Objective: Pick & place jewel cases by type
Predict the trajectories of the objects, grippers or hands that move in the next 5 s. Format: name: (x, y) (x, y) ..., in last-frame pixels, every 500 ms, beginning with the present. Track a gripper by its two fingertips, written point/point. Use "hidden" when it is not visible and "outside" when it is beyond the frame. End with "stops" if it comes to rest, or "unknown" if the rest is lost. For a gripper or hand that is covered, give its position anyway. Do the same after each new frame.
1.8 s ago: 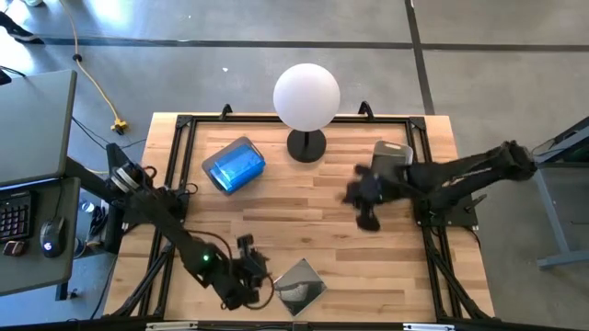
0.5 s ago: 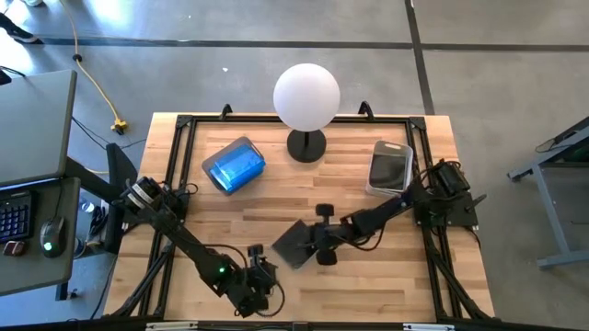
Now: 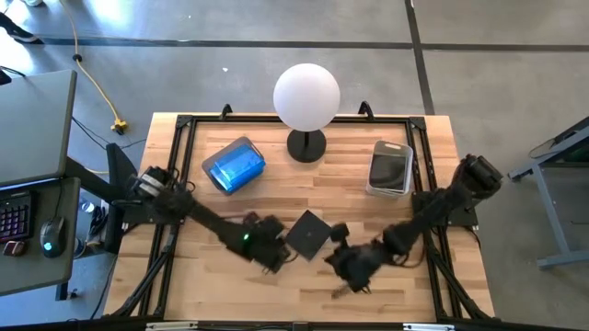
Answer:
black jewel case: (308, 235) (308, 235) (308, 235) (309, 236) (311, 236) (315, 239) (318, 248) (325, 269) stops
robot's left gripper: (276, 226)/(282, 234) (289, 225)/(296, 231) (293, 217)/(299, 223) (297, 226)/(303, 231) (297, 228)/(303, 234) (302, 231)/(308, 237) (304, 243)/(309, 249) (312, 258)/(317, 264) (312, 262)/(317, 268) (314, 262)/(318, 267) (305, 272)/(310, 277)
robot's right gripper: (324, 260)/(324, 260) (326, 261)/(325, 258) (328, 254)/(323, 243) (324, 247)/(319, 237) (325, 244)/(320, 236) (328, 248)/(324, 242) (333, 255)/(328, 249) (337, 280)/(332, 273) (340, 278)/(334, 271) (339, 276)/(333, 270) (339, 266)/(333, 261)

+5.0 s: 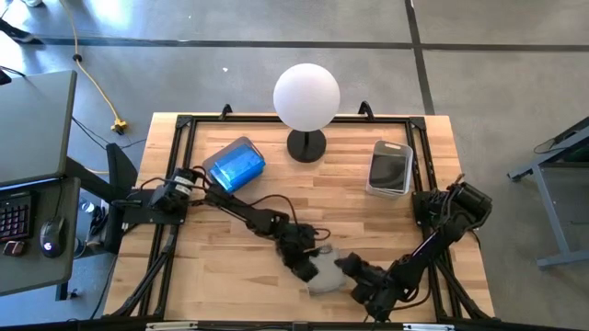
black jewel case: (325, 270) (326, 272) (327, 274) (327, 275) (325, 275) (322, 273) (331, 255) (341, 234) (360, 202) (378, 184) (386, 177)
robot's left gripper: (305, 272)/(310, 277) (311, 267)/(315, 272) (311, 255)/(316, 260) (310, 256)/(315, 261) (311, 261)/(316, 265) (313, 256)/(317, 261) (323, 247)/(328, 251) (333, 224)/(337, 228) (354, 192)/(357, 196) (373, 171)/(377, 176) (375, 169)/(380, 174)
robot's right gripper: (339, 266)/(333, 261) (343, 285)/(335, 281) (352, 290)/(344, 284) (348, 282)/(338, 277) (336, 274)/(328, 269) (329, 282)/(322, 277) (337, 269)/(330, 263) (346, 245)/(341, 238) (365, 214)/(362, 206) (381, 198)/(380, 186) (391, 187)/(393, 174)

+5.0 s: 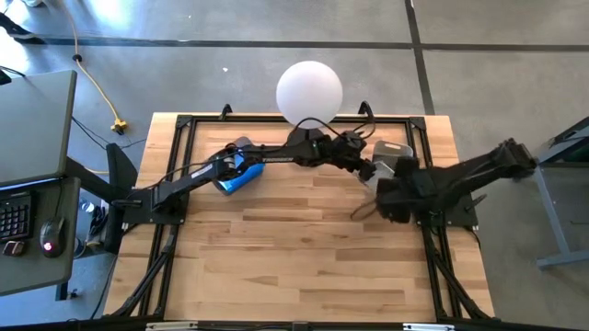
black jewel case: (386, 177) (385, 174) (385, 171) (388, 169) (392, 167) (394, 164) (394, 164) stops
robot's left gripper: (375, 169)/(380, 174) (378, 172)/(384, 176) (373, 174)/(379, 179) (366, 171)/(372, 175) (363, 176)/(370, 180) (363, 185)/(369, 190) (361, 175)/(367, 181) (357, 191)/(362, 198) (291, 187)/(297, 197) (272, 197)/(279, 209) (272, 198)/(279, 211)
robot's right gripper: (391, 187)/(393, 174) (415, 186)/(421, 176) (410, 180)/(417, 170) (375, 192)/(380, 181) (385, 182)/(392, 172) (411, 178)/(419, 169) (393, 177)/(401, 167) (380, 180)/(387, 170) (367, 187)/(369, 183) (358, 171)/(358, 171) (374, 160)/(374, 160)

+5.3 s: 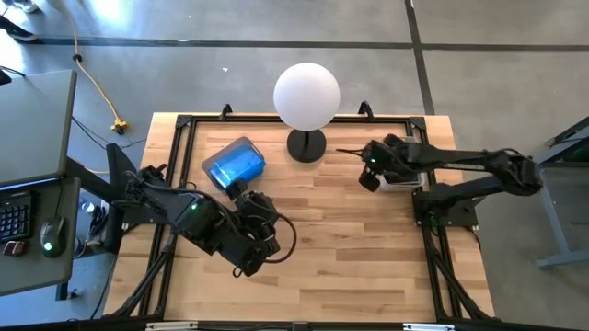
robot's left gripper: (272, 200)/(279, 212) (242, 188)/(248, 201) (226, 196)/(225, 208) (224, 199)/(222, 211) (232, 198)/(230, 209) stops
robot's right gripper: (368, 161)/(369, 161) (382, 167)/(382, 167) (381, 180)/(381, 180) (388, 194)/(388, 194) (377, 200)/(377, 200) stops

